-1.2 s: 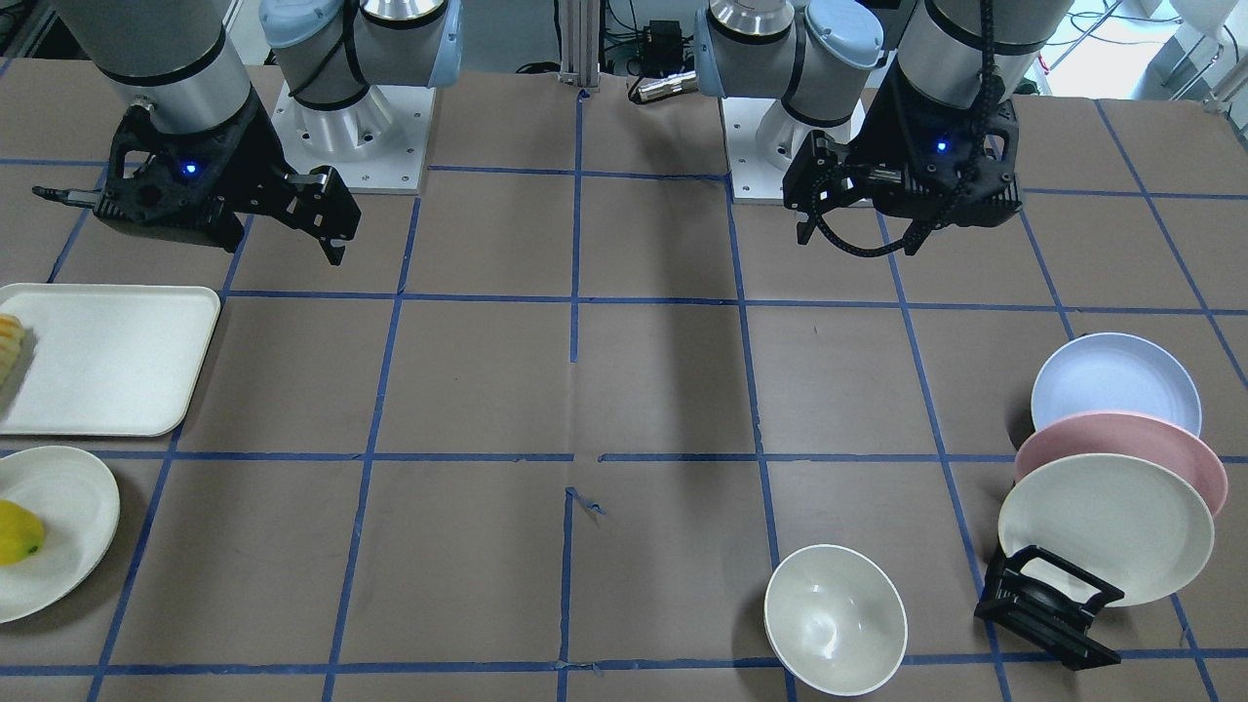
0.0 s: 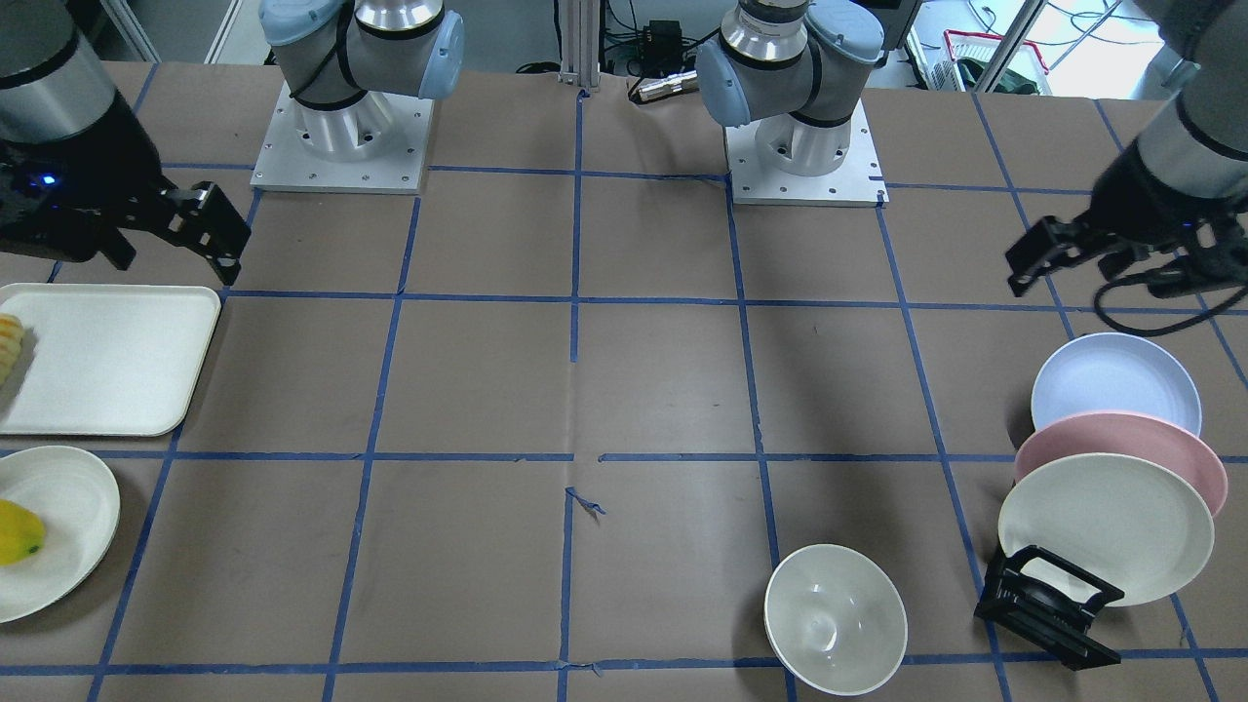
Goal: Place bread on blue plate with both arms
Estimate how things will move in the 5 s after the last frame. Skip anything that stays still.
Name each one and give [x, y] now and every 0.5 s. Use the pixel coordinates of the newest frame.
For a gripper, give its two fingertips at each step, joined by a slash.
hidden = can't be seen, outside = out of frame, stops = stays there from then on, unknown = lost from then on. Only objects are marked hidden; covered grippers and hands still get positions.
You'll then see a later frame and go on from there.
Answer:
blue plate: [1117, 402] [1117, 402] [1117, 402] [1117, 402] [1117, 400] [1116, 397] [1115, 394] [1133, 355] [1102, 334] [954, 360] [806, 387]
ridged yellow bread: [4, 351] [4, 351] [4, 351] [4, 351] [4, 350] [5, 349] [6, 347] hidden hidden hidden [90, 359]
robot's left gripper: [1099, 274]/[1016, 289] [1239, 257]/[1180, 296] [1216, 293]/[1173, 331] [1183, 326]/[1147, 362] [1168, 342]/[1143, 366] [1158, 351]/[1151, 358] [1159, 356]/[1159, 356] [1182, 344]/[1182, 344] [1194, 249]/[1194, 249] [1064, 263]/[1064, 263] [898, 352]/[898, 352]
robot's right gripper: [232, 278]/[134, 265] [40, 281]/outside outside outside outside outside [11, 373]/outside outside outside outside [75, 361]/[66, 358]

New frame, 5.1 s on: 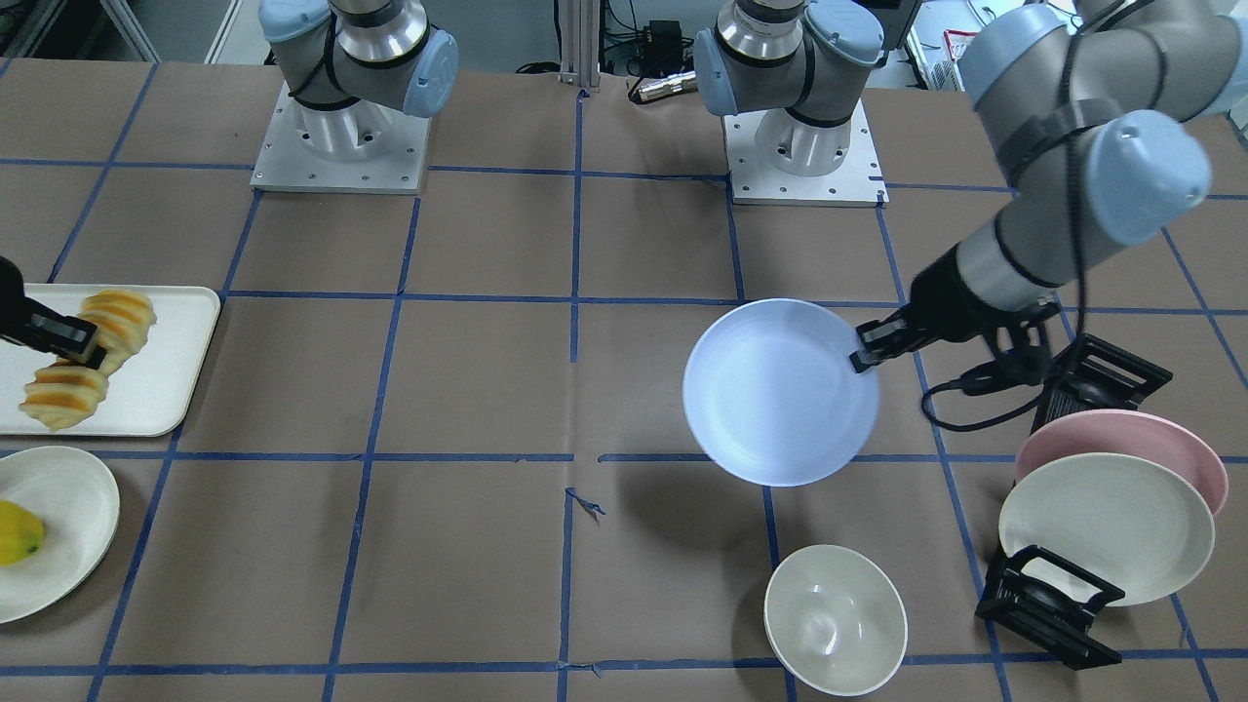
blue plate: [780, 392] [651, 416] [595, 424] [583, 423] [573, 421] stops
ridged yellow bread: [90, 359] [200, 357] [308, 368] [415, 386] [510, 403] [541, 409] [572, 415] stops
robot's left gripper: [857, 364]/[857, 364] [698, 412]/[698, 412] [653, 410]/[653, 410] [668, 412]/[641, 410] [752, 395]/[678, 391] [843, 341]/[756, 338] [895, 282]/[802, 280] [876, 268]/[781, 264] stops
robot's right gripper: [98, 361]/[90, 358] [213, 359]/[205, 356] [303, 369]/[294, 365] [412, 385]/[403, 383] [517, 400]/[509, 398] [566, 406]/[558, 404] [580, 411]/[573, 410] [591, 415]/[568, 411] [605, 414]/[540, 403] [544, 399]/[469, 383] [395, 358]/[306, 346]

